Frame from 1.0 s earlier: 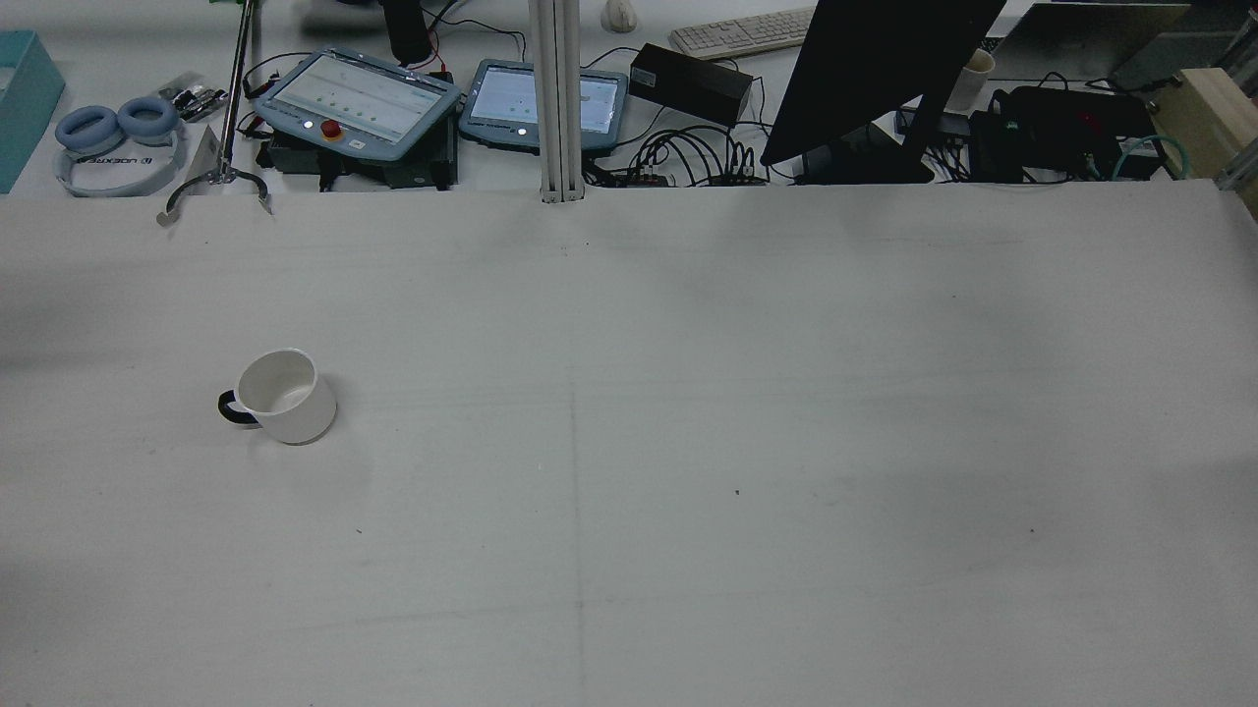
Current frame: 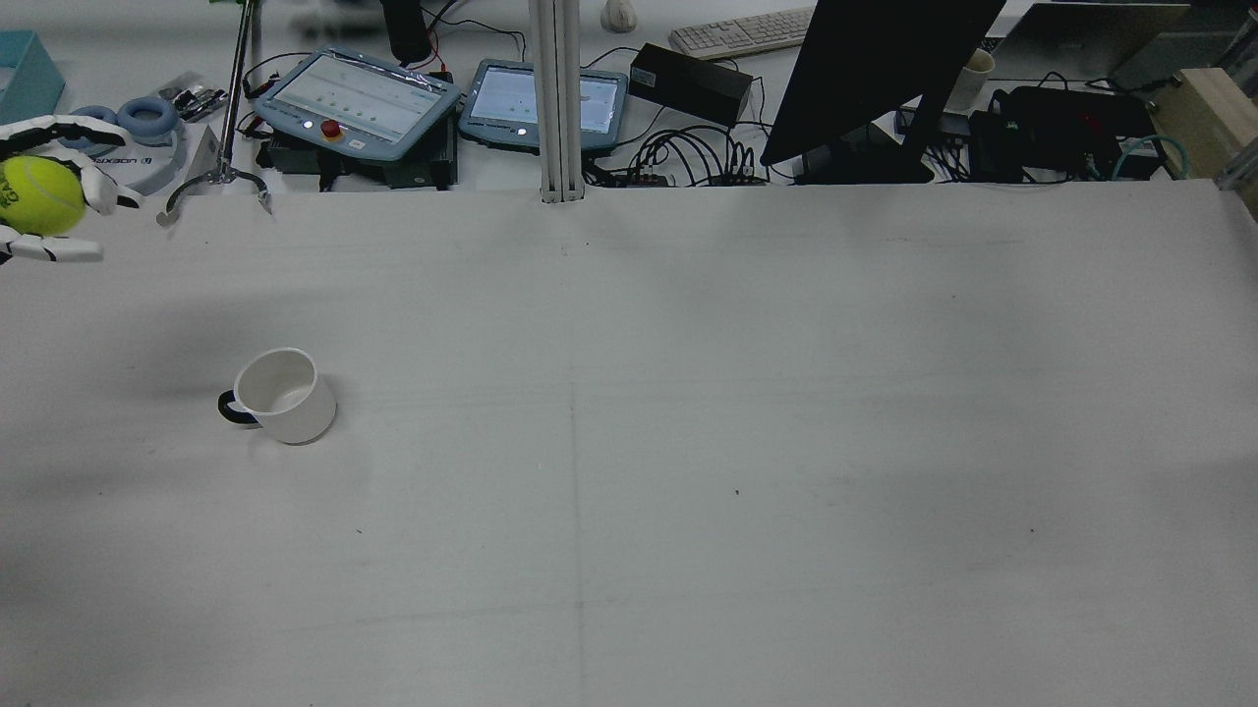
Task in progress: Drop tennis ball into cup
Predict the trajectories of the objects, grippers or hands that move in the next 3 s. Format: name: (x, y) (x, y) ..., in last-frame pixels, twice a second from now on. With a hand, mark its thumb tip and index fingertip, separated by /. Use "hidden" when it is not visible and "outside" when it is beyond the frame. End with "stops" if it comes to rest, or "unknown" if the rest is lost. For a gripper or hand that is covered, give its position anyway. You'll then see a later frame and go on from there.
yellow tennis ball: (37, 196) (230, 285) (268, 318) (284, 345) (284, 392) stops
five-fingered robot hand: (102, 251)/(128, 139) (278, 336)/(311, 237) (312, 349)/(345, 261) (307, 345)/(342, 260) (246, 281)/(283, 199) (177, 212)/(218, 132) outside

